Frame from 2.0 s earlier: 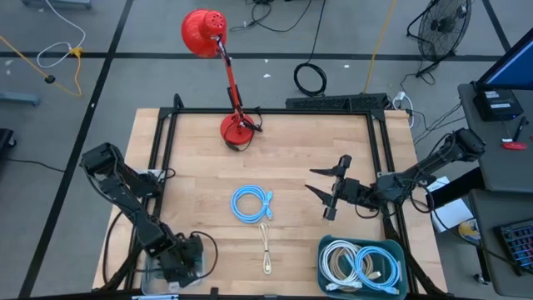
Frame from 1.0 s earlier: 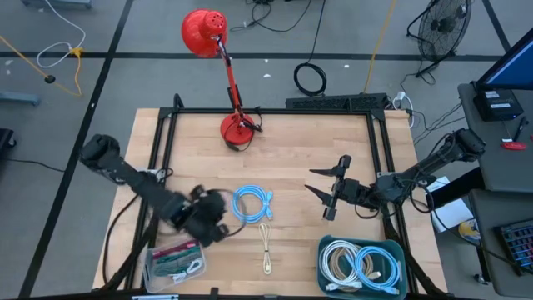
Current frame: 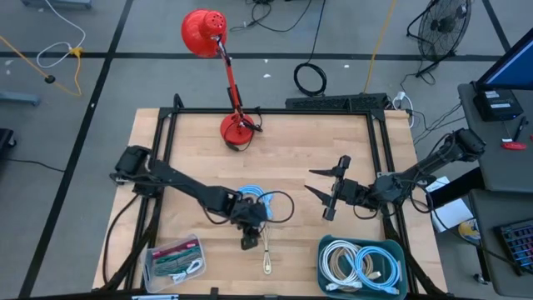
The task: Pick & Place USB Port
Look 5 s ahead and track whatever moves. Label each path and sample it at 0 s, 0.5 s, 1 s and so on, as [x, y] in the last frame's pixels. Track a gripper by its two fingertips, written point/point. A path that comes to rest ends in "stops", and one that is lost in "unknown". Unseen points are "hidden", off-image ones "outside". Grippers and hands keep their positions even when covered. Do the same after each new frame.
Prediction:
robot's left gripper: [260, 227]/[260, 237] [266, 240]/[267, 249] [270, 252]/[267, 264] [267, 261]/[267, 267] [264, 238]/[270, 245] [260, 245]/[269, 254] [259, 246]/[268, 254] [271, 246]/[277, 252] [271, 251]/[271, 251] [258, 241]/[258, 241] [209, 236]/[209, 236]
robot's right gripper: [305, 185]/[309, 171] [305, 185]/[309, 171] [305, 185]/[309, 171] [306, 182]/[310, 169] [334, 151]/[345, 143] stops

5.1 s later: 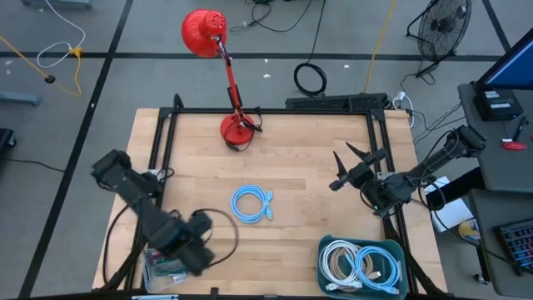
robot's left gripper: [197, 239]/[197, 239] [167, 270]/[167, 270] [175, 278]/[175, 278] [177, 274]/[177, 274] [176, 276]/[176, 276] [177, 275]/[177, 277] [174, 267]/[177, 276] [192, 240]/[194, 247] [219, 198]/[221, 205] [242, 203]/[242, 210] [243, 218]/[242, 224]
robot's right gripper: [334, 151]/[345, 143] [334, 151]/[345, 143] [334, 151]/[345, 143] [334, 151]/[345, 143] [334, 151]/[345, 143] [334, 151]/[345, 143] [334, 151]/[345, 143] [334, 151]/[345, 143] [336, 159]/[346, 150] stops

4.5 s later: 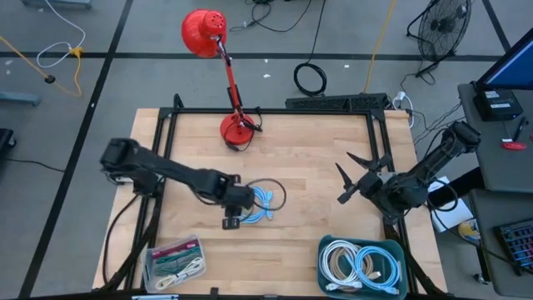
light blue coiled cable: [252, 204] [252, 205] [252, 207] [252, 208] [253, 208] [253, 208] [252, 204] [249, 182] [250, 156] [253, 153] [257, 152]
robot's left gripper: [242, 203]/[242, 210] [243, 218]/[242, 224] [247, 213]/[246, 220] [248, 220]/[248, 226] [247, 220]/[246, 228] [246, 219]/[245, 230] [245, 222]/[245, 226] [255, 207]/[255, 209] [259, 166]/[260, 168] [268, 167]/[269, 169] [269, 165]/[270, 166]
robot's right gripper: [336, 163]/[346, 154] [336, 163]/[346, 153] [336, 163]/[346, 153] [336, 163]/[346, 153] [336, 163]/[346, 153] [336, 163]/[346, 153] [336, 163]/[346, 153] [336, 163]/[346, 154] [322, 160]/[330, 151] [293, 156]/[299, 146] [279, 173]/[285, 158]

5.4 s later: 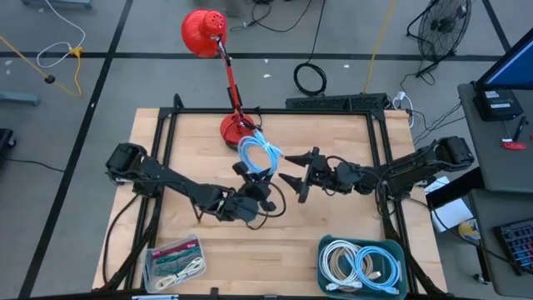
light blue coiled cable: [260, 154] [269, 158] [270, 162] [272, 161] [290, 191] [307, 222] [331, 241] [356, 253] [342, 266] [341, 269] [344, 251]
robot's left gripper: [271, 168]/[272, 169] [278, 174]/[279, 176] [280, 174]/[281, 175] [282, 175]/[284, 178] [263, 174]/[268, 179] [255, 183]/[255, 184] [248, 185]/[249, 185] [250, 174]/[251, 174] [251, 165]/[251, 165] [251, 159]/[252, 160] [251, 159]/[252, 160]
robot's right gripper: [279, 174]/[285, 158] [279, 174]/[285, 158] [279, 174]/[285, 158] [281, 171]/[283, 163] [282, 171]/[283, 169] [298, 208]/[297, 206] [344, 241]/[343, 239] [372, 254]/[371, 252] [356, 268]/[355, 267] [355, 274]/[354, 273] [351, 264]/[351, 263]

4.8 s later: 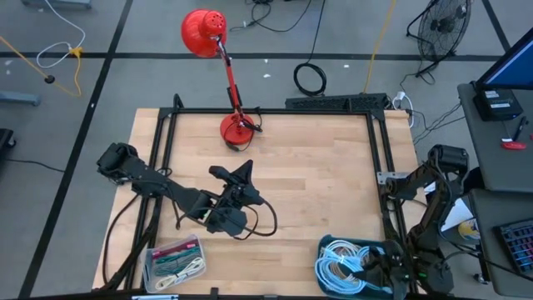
light blue coiled cable: [341, 272] [349, 221] [366, 146] [368, 138] [353, 150] [320, 173] [320, 116] [321, 99] [327, 141] [331, 179] [333, 208]
robot's left gripper: [251, 160]/[252, 160] [251, 159]/[252, 160] [256, 163]/[256, 163] [257, 163]/[257, 163] [269, 139]/[270, 141] [282, 137]/[284, 140] [280, 159]/[282, 163] [280, 166]/[281, 169] [275, 170]/[277, 174] [270, 168]/[272, 172] [269, 170]/[271, 173]
robot's right gripper: [353, 273]/[352, 271] [360, 232]/[359, 230] [371, 161]/[372, 158] [380, 144]/[382, 142] [359, 170]/[359, 168] [322, 191]/[323, 189] [319, 114]/[320, 111] [329, 91]/[329, 91] [351, 145]/[351, 145] [342, 174]/[342, 173] [348, 205]/[347, 204]

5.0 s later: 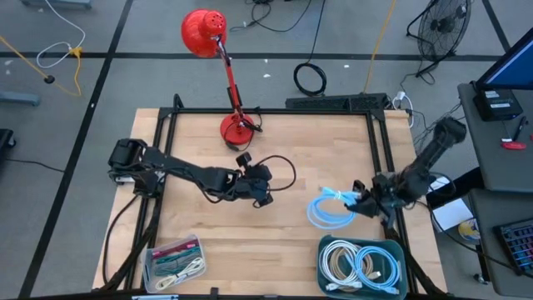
light blue coiled cable: [333, 208] [338, 235] [342, 261] [341, 270] [339, 274] [339, 273] [340, 271] [340, 269] [340, 267] [340, 264] [341, 262]
robot's right gripper: [348, 205]/[347, 204] [362, 240]/[360, 238] [358, 262]/[357, 261] [356, 274]/[355, 272] [353, 273]/[353, 272] [353, 274]/[352, 273] [352, 276]/[349, 268] [351, 269]/[349, 260] [343, 268]/[342, 259] [339, 260]/[340, 251] [341, 250]/[343, 240]

